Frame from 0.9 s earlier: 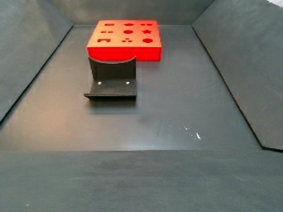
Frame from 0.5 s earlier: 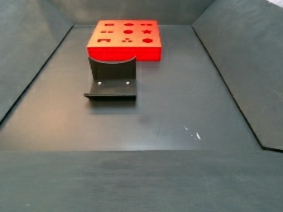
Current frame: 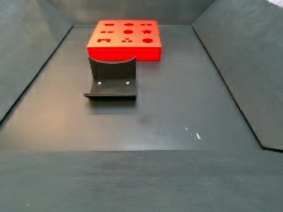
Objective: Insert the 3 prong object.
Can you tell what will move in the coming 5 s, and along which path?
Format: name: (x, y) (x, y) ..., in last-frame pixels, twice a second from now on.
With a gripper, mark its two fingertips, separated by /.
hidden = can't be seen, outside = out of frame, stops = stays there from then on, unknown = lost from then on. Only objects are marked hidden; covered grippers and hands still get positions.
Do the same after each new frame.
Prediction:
brown three-prong peg: hidden hidden hidden (130, 4) (127, 5) (123, 7) (120, 14) (122, 18) stops
robot gripper: outside outside outside outside outside outside (113, 8)/(123, 2) (115, 14)/(124, 8) stops

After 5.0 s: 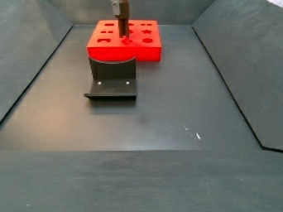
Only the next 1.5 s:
brown three-prong peg: (123, 19) (126, 23) (127, 33) (127, 39)
robot gripper: (117, 15)/(126, 9) (119, 19)/(128, 14) (120, 30)/(129, 24) (121, 36)/(130, 31)

